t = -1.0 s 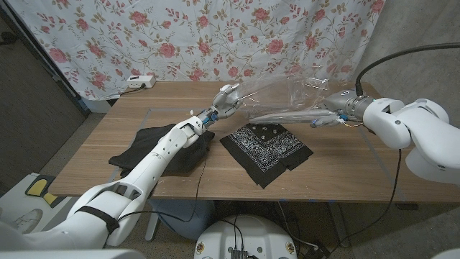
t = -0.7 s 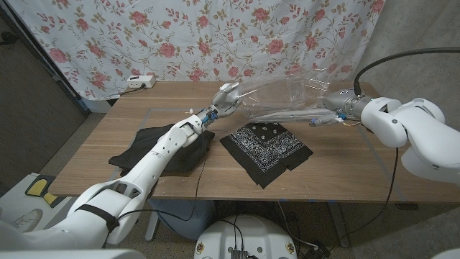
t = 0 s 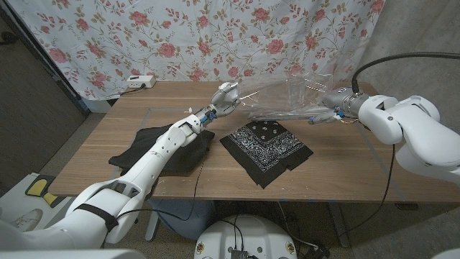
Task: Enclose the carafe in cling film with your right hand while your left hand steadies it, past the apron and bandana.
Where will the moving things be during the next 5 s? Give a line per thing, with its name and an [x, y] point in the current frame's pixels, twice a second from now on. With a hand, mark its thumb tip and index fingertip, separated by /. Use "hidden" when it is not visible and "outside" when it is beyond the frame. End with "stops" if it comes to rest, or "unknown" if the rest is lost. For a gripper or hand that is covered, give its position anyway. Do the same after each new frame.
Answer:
clear plastic carafe: [272, 94] [267, 90] [262, 86] [261, 86] [263, 96] [265, 105] [265, 109] [265, 113] [266, 117] stops
roll of cling film: [293, 114] [294, 112] [296, 111] [297, 109] [299, 102] [297, 95] [293, 90] [285, 86] [276, 83] [272, 81] [267, 80]
left robot hand: [240, 99]/[238, 83] [235, 96]/[232, 79] [229, 93]/[226, 76] [228, 93]/[224, 75] [230, 98]/[227, 81] [233, 103]/[231, 87] [233, 105]/[232, 89] [234, 108]/[233, 94] [236, 112]/[235, 99] stops
right robot hand: [310, 121]/[303, 106] [311, 120]/[305, 106] [312, 120]/[307, 105] [314, 118]/[309, 103] [315, 111]/[311, 96] [314, 103]/[311, 88] [311, 100]/[308, 83] [304, 97]/[301, 80] [295, 95]/[293, 77] [291, 93]/[290, 76] [287, 91]/[286, 75]

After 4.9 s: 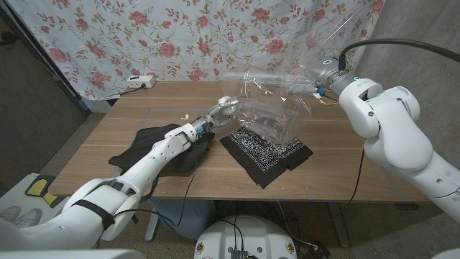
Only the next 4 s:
clear plastic carafe: [267, 119] [267, 116] [266, 112] [264, 108] [263, 108] [259, 108] [256, 109] [253, 108] [251, 108]
roll of cling film: [268, 80] [262, 81] [258, 80] [254, 82] [251, 84] [250, 85] stops
left robot hand: [238, 113]/[238, 101] [238, 112]/[239, 100] [237, 111]/[238, 98] [236, 109]/[237, 96] [236, 108]/[236, 95] [232, 106]/[231, 93] [229, 105]/[227, 91] [226, 104]/[224, 91] [224, 104]/[221, 91]
right robot hand: [288, 91]/[287, 74] [284, 93]/[283, 76] [281, 94]/[280, 76] [277, 96]/[276, 78] [275, 97]/[274, 80] [274, 99]/[273, 81] [272, 100]/[272, 82] stops

